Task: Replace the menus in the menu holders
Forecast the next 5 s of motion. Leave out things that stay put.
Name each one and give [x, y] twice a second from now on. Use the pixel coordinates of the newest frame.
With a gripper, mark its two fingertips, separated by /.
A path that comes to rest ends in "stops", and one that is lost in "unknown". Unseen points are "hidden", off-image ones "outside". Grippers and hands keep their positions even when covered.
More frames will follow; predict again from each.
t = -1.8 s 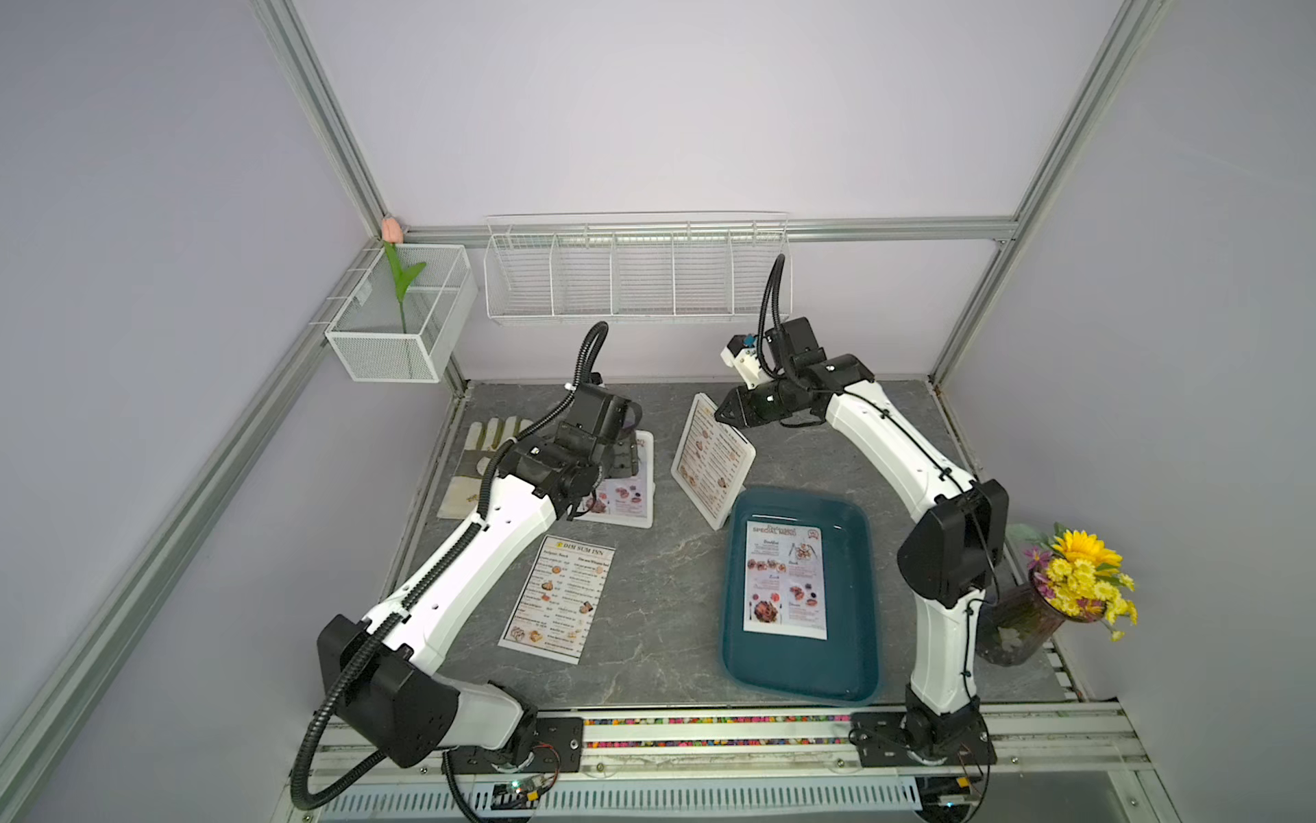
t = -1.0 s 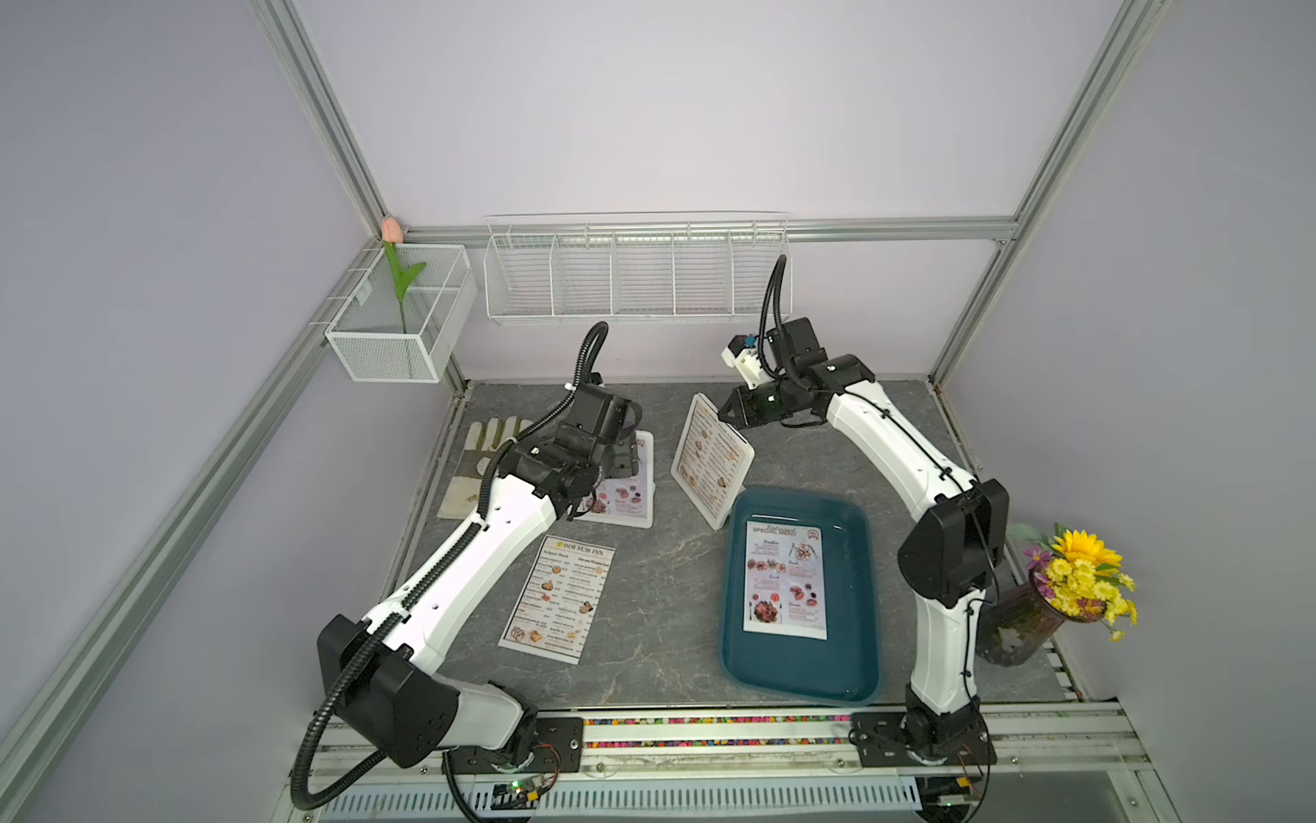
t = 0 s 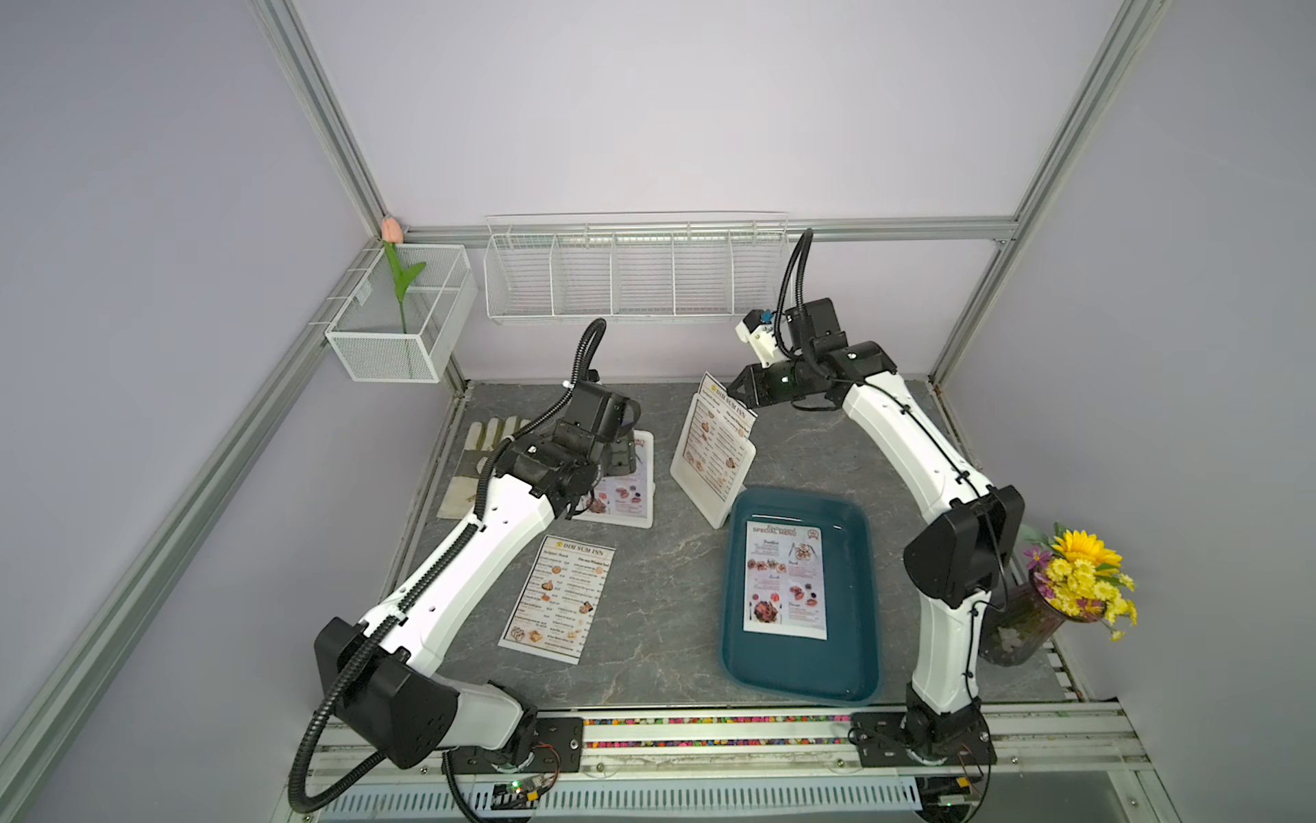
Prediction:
cream dim sum menu sheet: [718, 438] [736, 374] [697, 399] [668, 532] [628, 595] [638, 610] [646, 601] stops
robot's left gripper: [581, 446]/[623, 443] [571, 434]/[614, 430] [545, 431]/[587, 424] [539, 434]/[582, 426] [533, 438]/[577, 431] [532, 439]/[575, 433] [535, 450]/[578, 444] [649, 507]/[690, 516] [700, 551]/[738, 561] stops
robot's right gripper: [730, 388]/[731, 388] [750, 329]/[751, 328] [694, 394]/[695, 394] [662, 518]/[662, 517] [620, 566]/[620, 566] [650, 545]/[651, 544] [655, 523]/[674, 509] [769, 550]/[809, 544] [794, 576]/[837, 580] [758, 562]/[797, 563] [747, 568]/[785, 569]

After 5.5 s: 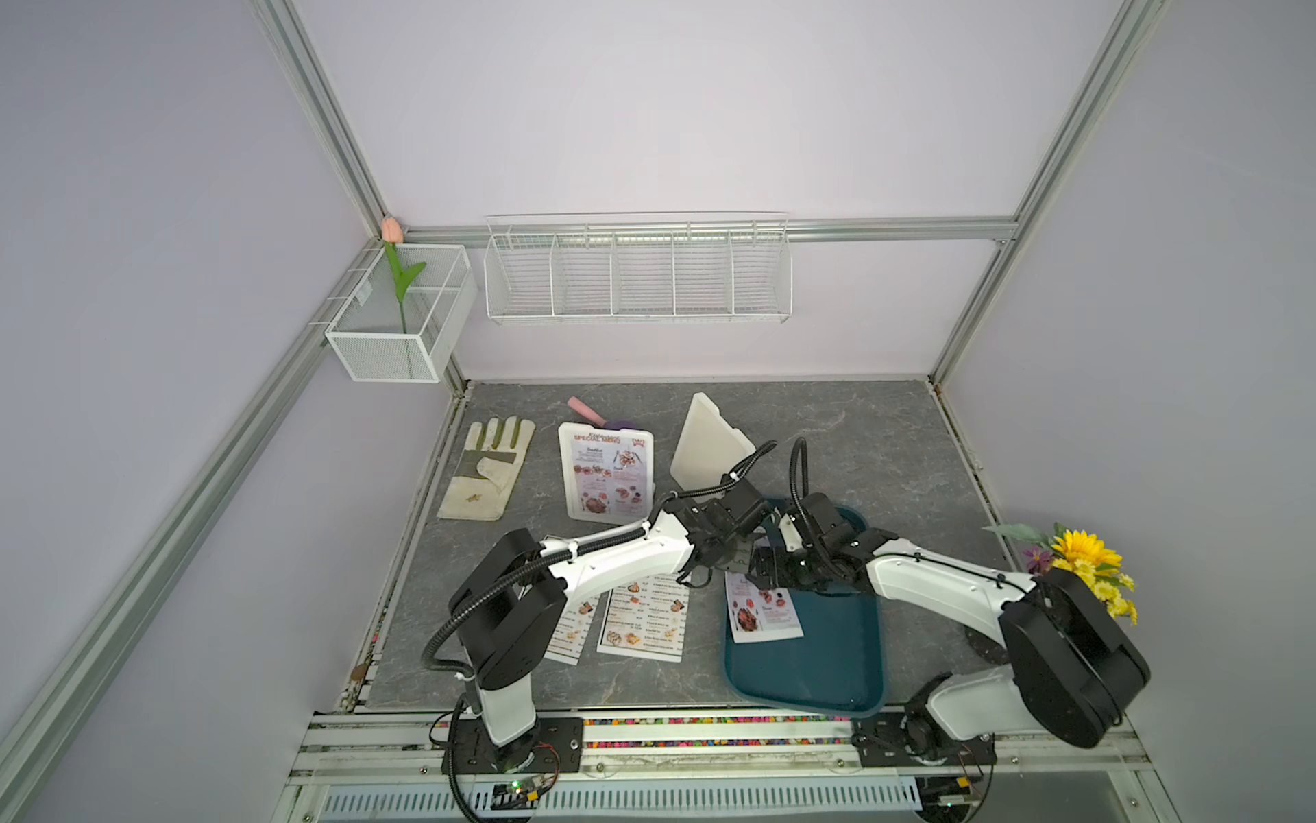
pink special menu sheet: [759, 584] [752, 572] [740, 513] [736, 432] [736, 434] [736, 437] [738, 436] [745, 431] [753, 439] [760, 442] [784, 410]
robot's left gripper: [724, 549]/[732, 551] [730, 535]/[731, 535] [743, 474]/[744, 474] [736, 432]/[737, 433] [731, 428]/[732, 429] [731, 412]/[732, 412] [751, 422]/[751, 422] [742, 409]/[743, 409] [739, 410]/[739, 410] [736, 408]/[737, 408] [683, 399]/[724, 416]
robot's right gripper: [746, 571]/[783, 572] [756, 574]/[795, 574] [772, 522]/[803, 508] [763, 498]/[781, 472] [753, 469]/[759, 435] [757, 473]/[761, 439] [758, 473]/[758, 437] [774, 461]/[770, 427] [778, 444]/[776, 428] [791, 429]/[791, 428] [806, 402]/[807, 401]

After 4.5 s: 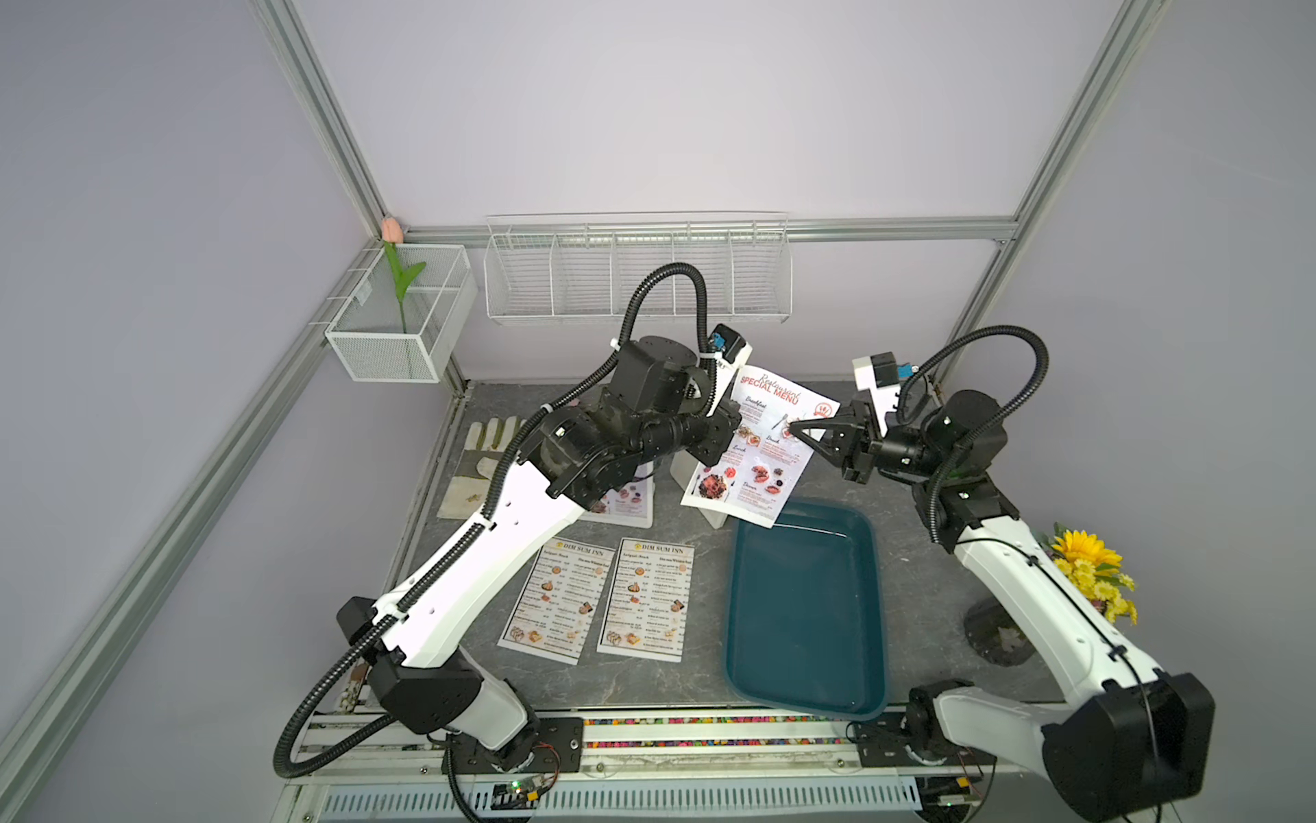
pink special menu sheet: [759, 444] [782, 412] [787, 400] [800, 397] [800, 397] [779, 395] stops
robot's left gripper: [736, 408]/[737, 409] [687, 396]/[728, 413] [673, 457]/[699, 465] [673, 430]/[698, 434] [689, 424]/[716, 430] [653, 398]/[687, 402] [643, 404]/[677, 408] stops
robot's right gripper: [790, 429]/[790, 428] [804, 404]/[804, 404] [811, 373]/[812, 373] [814, 378]/[815, 377] [810, 379]/[811, 379] [794, 375]/[796, 375] stops

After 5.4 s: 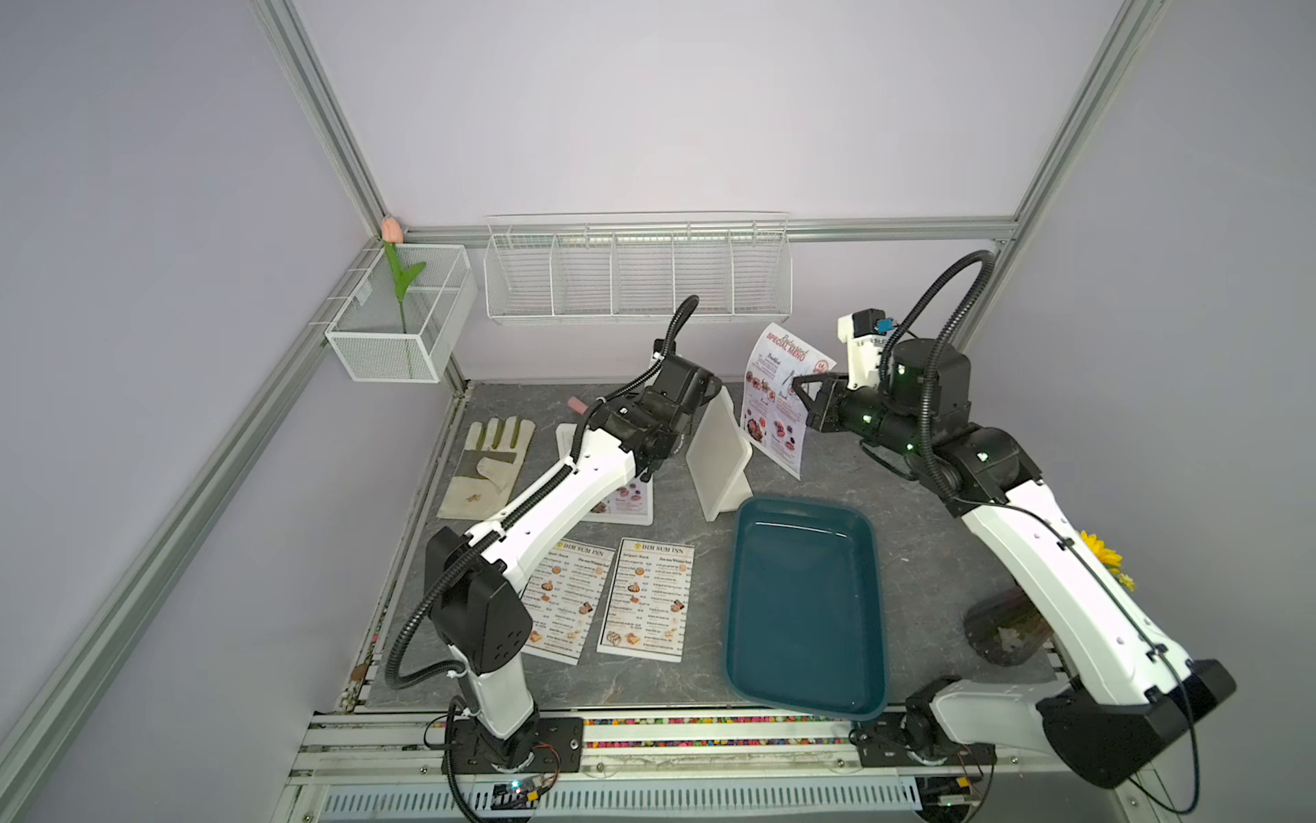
pink special menu sheet: [783, 399] [786, 399] [784, 401] [785, 400] [783, 402] [780, 405] [783, 402] [789, 401] [785, 403] [774, 399] [758, 391]
robot's right gripper: [796, 381]/[797, 381] [797, 381]/[797, 381] [796, 383]/[797, 383] [797, 382]/[799, 382] [797, 383]/[798, 383] [794, 385]/[796, 385] [804, 381]/[805, 381] [814, 379]/[815, 379] [805, 379]/[806, 379] [788, 375]/[790, 375] [775, 360]/[776, 361]

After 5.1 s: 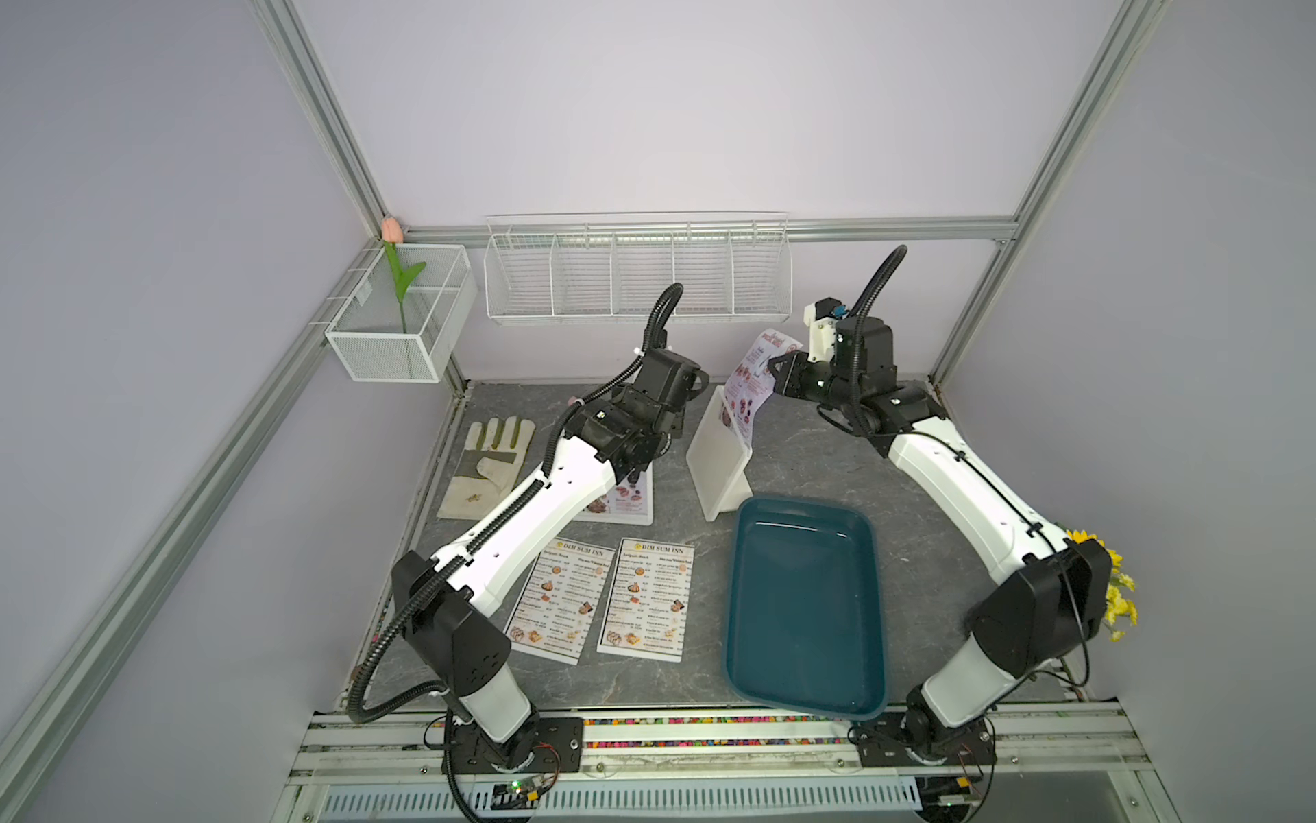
pink special menu sheet: [755, 389] [751, 377] [746, 393] [739, 402] [730, 420] [730, 426] [730, 428] [732, 428] [730, 428] [726, 434] [720, 444]
robot's right gripper: [772, 360]/[773, 360] [770, 362]/[771, 362] [776, 363]/[782, 364] [762, 381]/[764, 381] [749, 417]/[754, 418] [758, 400]/[773, 401] [761, 398]/[775, 400] [763, 393]/[771, 394] [758, 394]/[760, 394] [747, 398]/[749, 399] [738, 406]/[740, 407]

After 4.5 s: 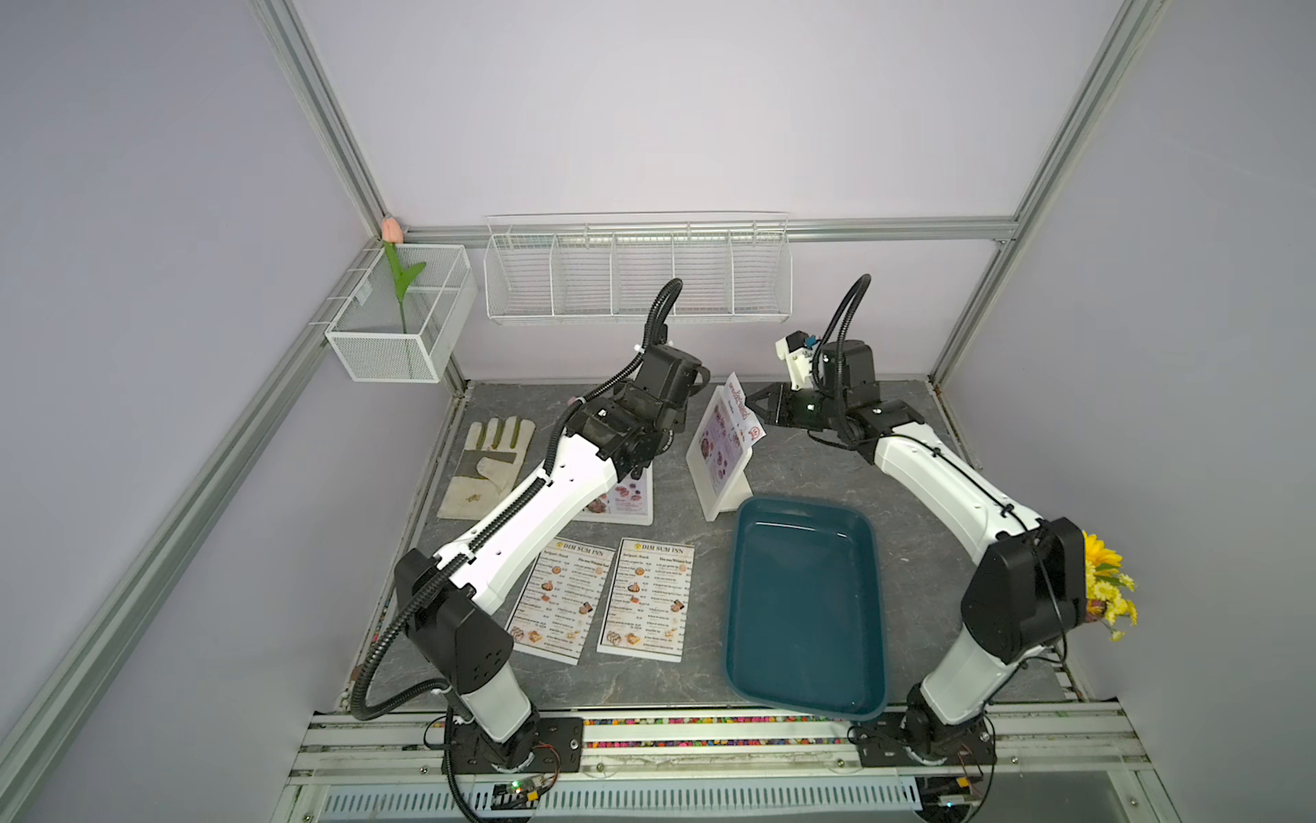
robot's right gripper: [747, 398]/[749, 399] [738, 406]/[740, 407] [732, 415]/[734, 415] [731, 410]/[739, 411] [741, 417]/[745, 417] [742, 418]/[743, 418] [740, 421]/[740, 421] [737, 418]/[747, 419] [737, 461]/[770, 454] [745, 461]/[780, 453] [763, 426]/[798, 422]

